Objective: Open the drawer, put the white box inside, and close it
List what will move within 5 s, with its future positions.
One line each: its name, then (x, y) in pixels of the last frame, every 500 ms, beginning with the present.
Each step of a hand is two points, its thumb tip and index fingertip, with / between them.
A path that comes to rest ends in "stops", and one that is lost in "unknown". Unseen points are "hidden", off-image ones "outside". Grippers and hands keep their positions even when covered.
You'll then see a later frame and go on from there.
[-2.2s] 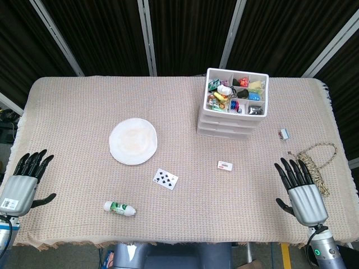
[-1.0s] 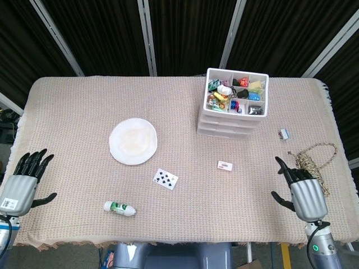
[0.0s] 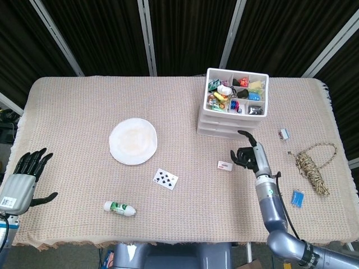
right robot hand: (232, 151)/(238, 132) (222, 146)/(229, 128) (216, 141)/(224, 126) (222, 134)/(228, 121) (219, 130)/(223, 120) (219, 130)/(221, 122) (219, 132)/(221, 124) (221, 130)/(223, 123) (219, 129)/(222, 122) (214, 129)/(217, 122) (214, 139)/(215, 131)

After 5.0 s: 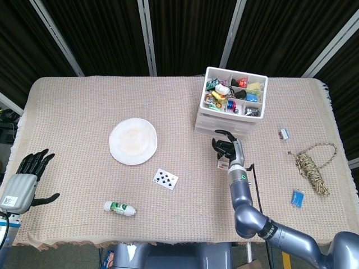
clear plastic drawer: (228, 112) (228, 112) (228, 112) (228, 112) (228, 113) (227, 118) (226, 124) (225, 129) (224, 133) (225, 136) (225, 137)
right robot hand: (214, 139)/(215, 131) (215, 143)/(218, 130) (234, 137)/(238, 120) (235, 137)/(239, 121) (235, 137)/(238, 126) (236, 139)/(237, 132) (236, 144)/(238, 137) (235, 150)/(236, 143) (235, 153)/(235, 147) (234, 158)/(237, 146) (231, 165)/(239, 141)

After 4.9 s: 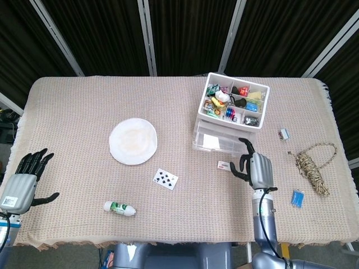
right robot hand: (231, 163)/(240, 139) (229, 173)/(236, 149) (223, 188)/(226, 169) (229, 185)/(232, 169) (232, 183)/(233, 168) (230, 182)/(233, 163) (226, 180)/(230, 161) (225, 176)/(228, 161) (224, 173)/(227, 160) (226, 172)/(228, 164) (228, 176)/(230, 166)

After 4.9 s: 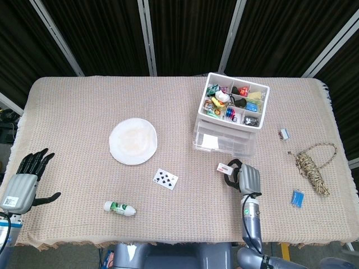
small white box: (225, 169) (234, 175) (237, 158) (236, 142) (229, 146) (229, 147) (229, 147) (229, 147) (229, 146) (230, 142) (231, 133)
clear plastic drawer: (225, 137) (225, 137) (225, 137) (225, 137) (225, 137) (225, 137) (225, 137) (225, 137) (225, 136) (225, 132) (227, 122)
left robot hand: (60, 193)/(54, 154) (60, 192)/(53, 153) (60, 191)/(52, 152) (60, 190)/(50, 150) stops
right robot hand: (226, 174)/(228, 165) (235, 181)/(237, 171) (238, 165)/(241, 153) (237, 150)/(240, 138) (236, 146)/(241, 127) (237, 157)/(238, 139) (242, 182)/(234, 160) (240, 192)/(229, 174) (235, 184)/(224, 166) (235, 172)/(224, 155) (235, 162)/(225, 145)

